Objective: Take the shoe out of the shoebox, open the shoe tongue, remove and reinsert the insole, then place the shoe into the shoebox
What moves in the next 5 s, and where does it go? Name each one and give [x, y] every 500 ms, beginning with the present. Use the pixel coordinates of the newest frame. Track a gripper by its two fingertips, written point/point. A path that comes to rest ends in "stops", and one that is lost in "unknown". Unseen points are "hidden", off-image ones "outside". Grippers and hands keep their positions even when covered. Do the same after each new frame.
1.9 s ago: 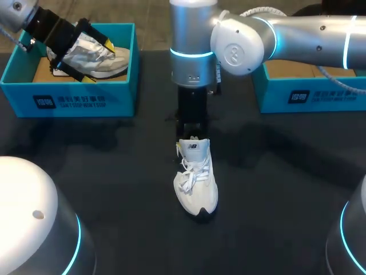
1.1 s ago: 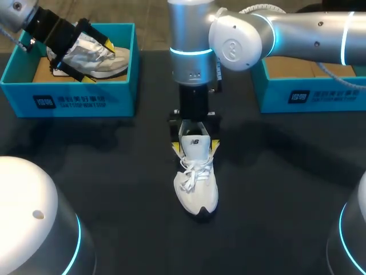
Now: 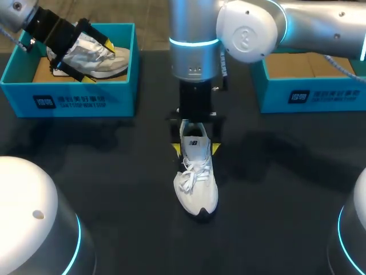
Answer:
robot's right gripper: [180, 153]/[211, 153] [190, 154]/[202, 153] [194, 148]/[203, 148] [188, 144]/[199, 143] [193, 147]/[203, 146] [183, 136]/[195, 134] [173, 129]/[185, 121] [168, 137]/[186, 115] [186, 130]/[191, 103] [193, 124]/[194, 98] [193, 130]/[193, 110]

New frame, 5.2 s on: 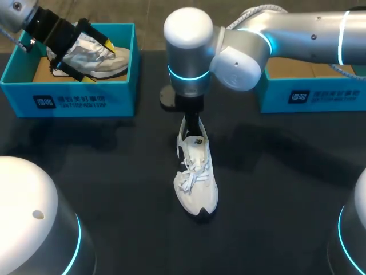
white sneaker: [196, 166] [199, 164] [205, 138] [214, 112] [225, 89] [224, 89] [224, 89] [257, 74] [292, 59] [330, 49] [354, 45]
robot's right gripper: [193, 129]/[193, 115] [194, 126]/[195, 122] [193, 100]/[193, 97] [201, 63]/[201, 59] [209, 37]/[209, 33] [208, 37]/[207, 33] [208, 37]/[207, 33] [221, 34]/[220, 29] [266, 21]/[265, 17] [305, 14]/[304, 10] [332, 14]/[331, 10]

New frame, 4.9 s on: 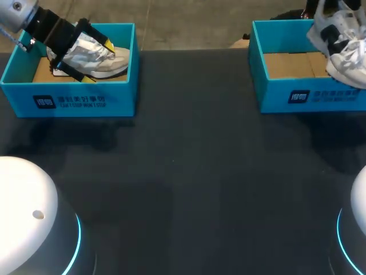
white sneaker: [352, 45] [363, 49] [365, 61] [365, 63] [360, 60] [349, 51] [339, 42] [336, 36] [332, 38] [328, 47] [326, 56]
robot's right gripper: [327, 13]/[326, 10] [349, 17]/[349, 14] [361, 30]/[360, 26] [362, 31]/[362, 28] outside outside outside outside outside outside outside

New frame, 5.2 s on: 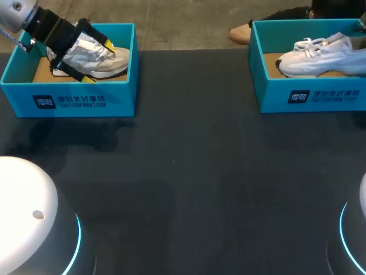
white sneaker: [325, 59] [323, 65] [322, 73] stops
robot's left gripper: [113, 54]/[96, 81] [113, 54]/[96, 81] [113, 54]/[96, 81] [113, 54]/[96, 81] [113, 54]/[96, 81] [113, 54]/[96, 81] [113, 54]/[96, 81] [113, 54]/[96, 81] [111, 55]/[92, 81] [85, 41]/[60, 58] [75, 41]/[48, 48]
robot's right gripper: outside outside outside [362, 79]/outside [359, 75]/outside [353, 60]/outside [349, 60]/[364, 59] [339, 54]/[361, 52] [336, 57]/outside stops

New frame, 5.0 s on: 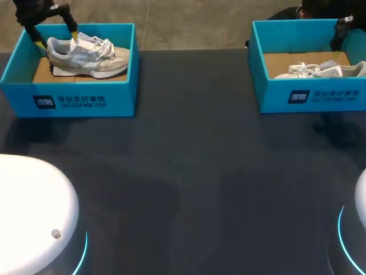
robot's left gripper: [75, 41]/[48, 48] [65, 35]/[38, 40] [59, 35]/[33, 38] [59, 35]/[33, 38] [52, 33]/[27, 35] [53, 38]/[36, 38] [52, 43]/[40, 43] [57, 47]/[41, 47] [58, 53]/[43, 53] [57, 58]/[48, 58] [52, 56]/[47, 56]

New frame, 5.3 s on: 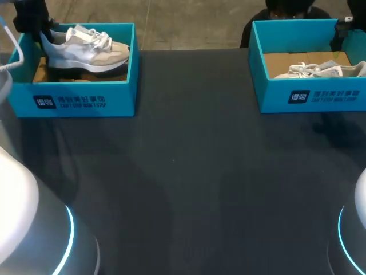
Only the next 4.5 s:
white and beige sneaker: [85, 51] [78, 36] [67, 13] [58, 2] [58, 2] [59, 2] [63, 3] [80, 12] [107, 29] [125, 40]
robot's left gripper: [49, 50]/[44, 49] [44, 32]/[38, 31] [30, 16]/[25, 16] [17, 3]/[12, 3] [16, 3]/[12, 3] [17, 3]/[12, 3] [19, 4]/[14, 4] [31, 15]/[26, 15] [56, 35]/[50, 34] [82, 50]/[76, 50]

